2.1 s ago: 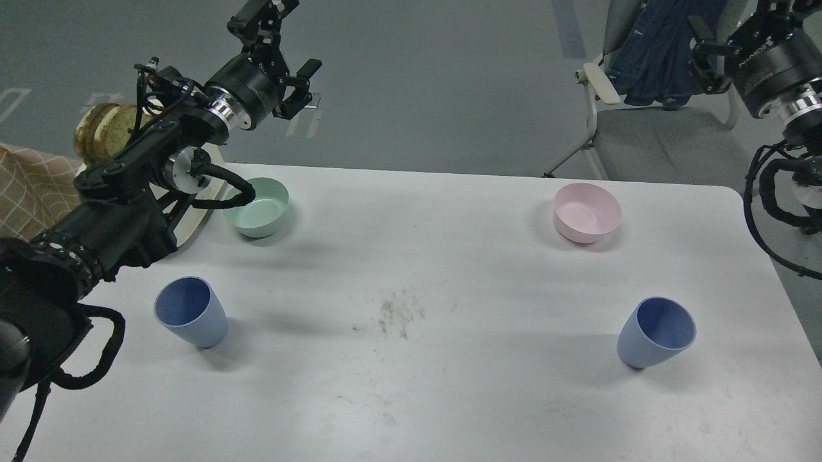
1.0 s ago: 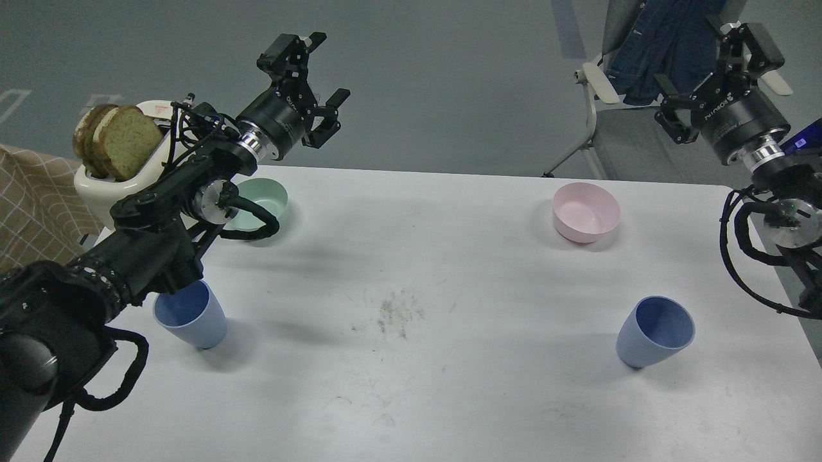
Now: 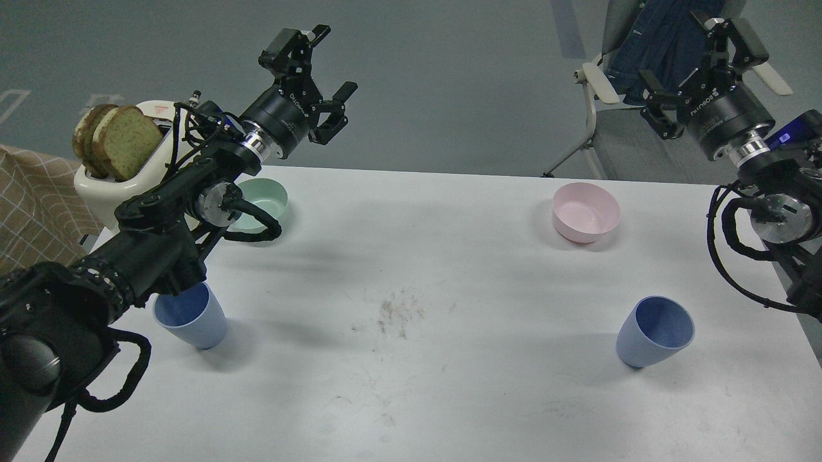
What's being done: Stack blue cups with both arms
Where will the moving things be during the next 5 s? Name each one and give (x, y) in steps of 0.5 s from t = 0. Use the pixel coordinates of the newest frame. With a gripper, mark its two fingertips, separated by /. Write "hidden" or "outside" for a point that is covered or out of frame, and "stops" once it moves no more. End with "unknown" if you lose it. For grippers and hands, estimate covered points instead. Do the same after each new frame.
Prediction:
blue cup: (191, 313) (191, 313) (191, 313) (191, 313) (191, 313) (191, 313) (201, 299) (308, 252) (442, 260) (452, 287) (442, 298)
robot's left gripper: (329, 29)/(357, 81) (334, 24)/(361, 78) (350, 11)/(361, 66) (267, 171)/(235, 154) (194, 290)/(158, 269) (185, 293)/(177, 290) (176, 293)/(176, 293) (310, 197)/(310, 197) (470, 237)/(470, 237) (453, 269)/(453, 269) (449, 296)/(436, 256)
robot's right gripper: (696, 15)/(646, 69) (695, 15)/(645, 69) (698, 11)/(648, 67) (694, 17)/(645, 71) (690, 19)/(642, 73) (687, 20)/(640, 75) (687, 20)/(639, 75) outside/(647, 17) outside outside outside

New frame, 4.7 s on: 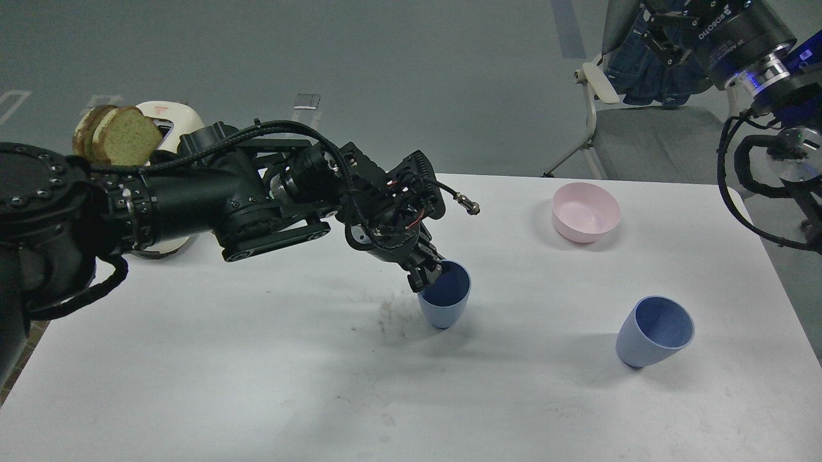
blue cup: (655, 332) (655, 332) (655, 332) (655, 332) (655, 332) (654, 330) (657, 326) (618, 212) (521, 209) (473, 250) (465, 267)
robot's left gripper: (445, 279)/(442, 270) (464, 290)/(448, 248) (552, 133)/(509, 113) outside/(418, 9) outside/(423, 46) outside/(425, 48) (449, 2)/(427, 50) outside/(427, 48) (448, 2)/(425, 50) (442, 2)/(419, 49) (440, 1)/(418, 48)
robot's right gripper: outside outside outside/(661, 57) (714, 224)/(749, 236) (713, 316)/(752, 313) (666, 326)/(678, 325) (679, 323)/(679, 323) (668, 198)/(668, 198) (518, 175)/(518, 175) (485, 242)/(485, 242) (469, 254)/(469, 254)

